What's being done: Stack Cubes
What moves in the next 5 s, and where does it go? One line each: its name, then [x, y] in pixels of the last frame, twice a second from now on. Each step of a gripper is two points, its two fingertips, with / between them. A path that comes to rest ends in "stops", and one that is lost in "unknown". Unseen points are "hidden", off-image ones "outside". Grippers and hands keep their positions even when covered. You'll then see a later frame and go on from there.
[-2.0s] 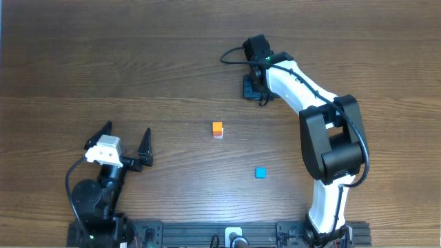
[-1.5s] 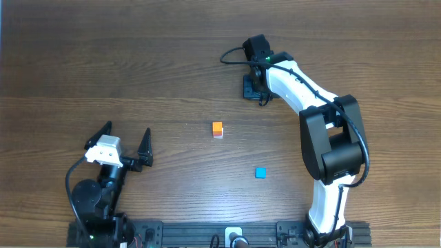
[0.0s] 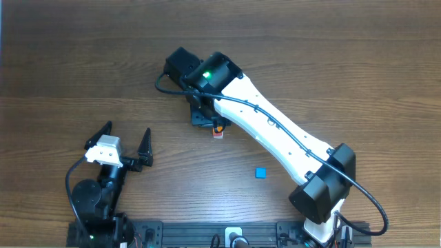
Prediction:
robot's right gripper: [215, 119]/[220, 119] [217, 120]/[221, 121] [218, 122]/[222, 122] [216, 123]/[220, 123] [216, 123]/[220, 123] [216, 123]/[220, 123] [217, 125]/[221, 125] [215, 123]/[219, 123] [215, 123]/[219, 123] [214, 124]/[222, 124] [202, 124]/[234, 124]

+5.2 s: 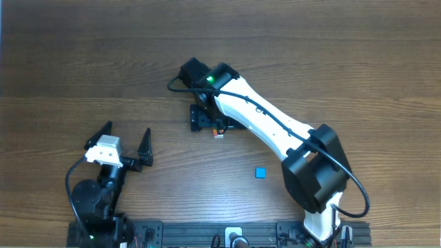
robot's right gripper: [204, 126]/[236, 125] [241, 127]/[280, 128] [247, 156]/[280, 157] [248, 166]/[279, 168] [247, 167]/[275, 167] [249, 167]/[272, 167] [252, 169]/[269, 169] [252, 170]/[266, 170] [255, 170]/[264, 170] [257, 170]/[261, 170] [261, 170]/[265, 170]

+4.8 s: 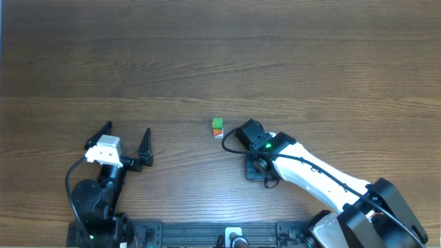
robot's right gripper: [259, 172]/[263, 172] [257, 146]/[262, 146] [234, 110]/[239, 110] [216, 114]/[220, 114] [215, 117]/[219, 117] stops

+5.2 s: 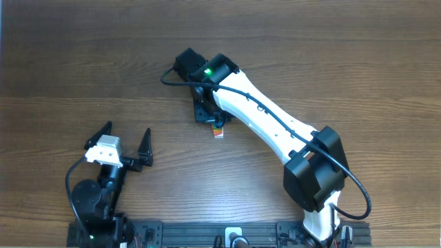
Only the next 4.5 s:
robot's right gripper: [215, 118]/[220, 117] [213, 118]/[221, 117] [209, 119]/[225, 117] [207, 110]/[241, 105] [281, 61]/[321, 61] [296, 98]/[337, 99] [316, 116]/[357, 119] [314, 123]/[354, 125] [312, 125]/[349, 129] [312, 125]/[349, 129]

